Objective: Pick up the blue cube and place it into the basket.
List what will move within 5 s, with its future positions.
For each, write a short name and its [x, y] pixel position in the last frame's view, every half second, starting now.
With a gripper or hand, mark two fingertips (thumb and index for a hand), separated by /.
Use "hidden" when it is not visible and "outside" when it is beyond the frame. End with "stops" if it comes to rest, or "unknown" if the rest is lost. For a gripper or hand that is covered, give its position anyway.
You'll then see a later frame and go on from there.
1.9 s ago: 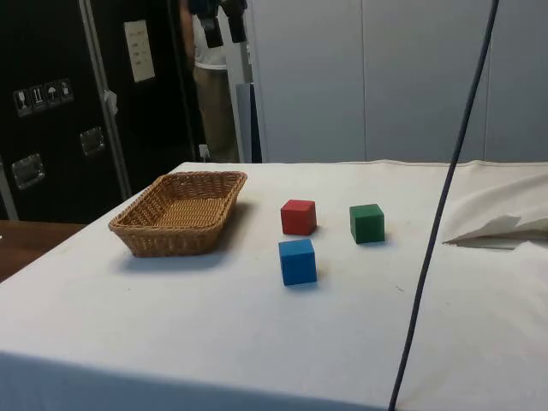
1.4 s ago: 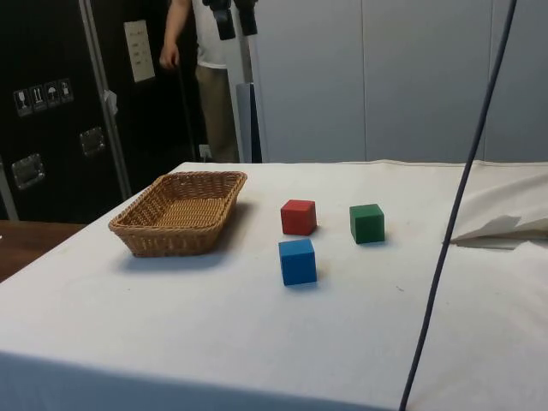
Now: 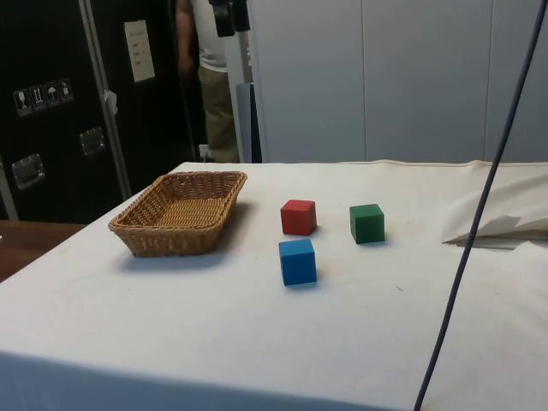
robot gripper: [226, 36]/[242, 31] [244, 61]/[257, 53] [259, 86]/[269, 75] [261, 117]/[267, 103] [264, 151]/[268, 134] [268, 172]/[270, 155] [280, 193]/[280, 174] [287, 221]/[287, 199] [289, 246]/[290, 222] [295, 265]/[294, 239] [297, 274]/[295, 249]
human hand: [192, 73]/[187, 77] [186, 77]/[181, 81] [186, 77]/[181, 81] [180, 65]/[174, 70] outside [173, 68]/[166, 73] [180, 77]/[175, 82] [180, 79]/[175, 83] [176, 75]/[170, 79] outside outside

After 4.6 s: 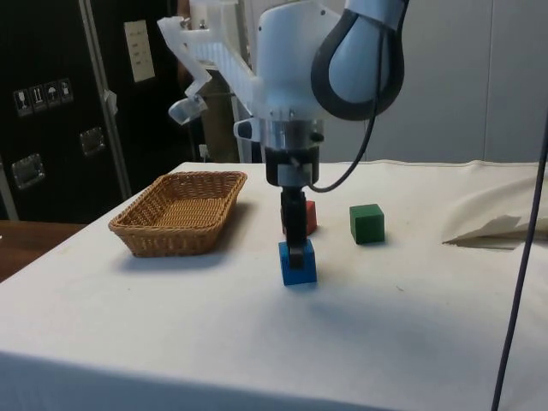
blue cube: [297, 262] [297, 262] [297, 262] [296, 258] [293, 247] [281, 221] [266, 192] [252, 163] [230, 148] [205, 147] [185, 148]
robot gripper: [296, 268]/[295, 242] [298, 275]/[296, 250] [299, 282]/[297, 258] [298, 282]/[296, 259] [294, 269]/[293, 249] [282, 242]/[281, 225] [267, 211]/[268, 197] [253, 181]/[254, 168] [229, 167]/[233, 155] [204, 165]/[210, 153] [183, 166]/[191, 155]
human hand: outside outside outside [178, 80]/[172, 84] outside outside outside [184, 68]/[178, 72] [191, 78]/[186, 82] [183, 79]/[178, 83] outside

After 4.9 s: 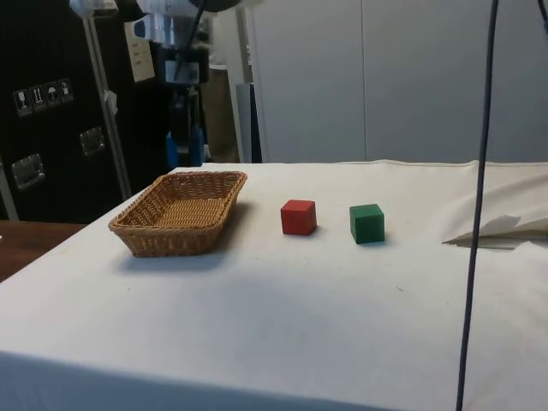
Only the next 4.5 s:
blue cube: [185, 147] [183, 152] [181, 157] [181, 164] [184, 181] [185, 192] [185, 198] stops
robot gripper: [183, 165]/[192, 154] [180, 169]/[190, 158] [178, 173]/[188, 162] [177, 181]/[187, 170] [181, 196]/[190, 184] [181, 208]/[191, 193] [179, 209]/[193, 192] [177, 205]/[193, 186] [180, 186]/[197, 170] [186, 166]/[203, 151]

